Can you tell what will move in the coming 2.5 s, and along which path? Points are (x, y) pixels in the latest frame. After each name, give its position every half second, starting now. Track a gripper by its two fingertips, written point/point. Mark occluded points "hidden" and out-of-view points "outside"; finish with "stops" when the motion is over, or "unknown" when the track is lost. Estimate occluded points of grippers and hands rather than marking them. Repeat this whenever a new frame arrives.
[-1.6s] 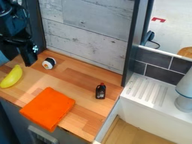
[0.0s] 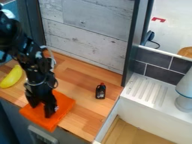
orange folded cloth: (48, 109) (54, 102) (64, 87) (72, 75) (77, 71) (77, 77)
black robot gripper: (34, 108)/(47, 118) (43, 102)/(57, 111) (54, 88)/(68, 95) (62, 76)/(76, 82) (68, 72)/(81, 77) (67, 72)/(81, 77)

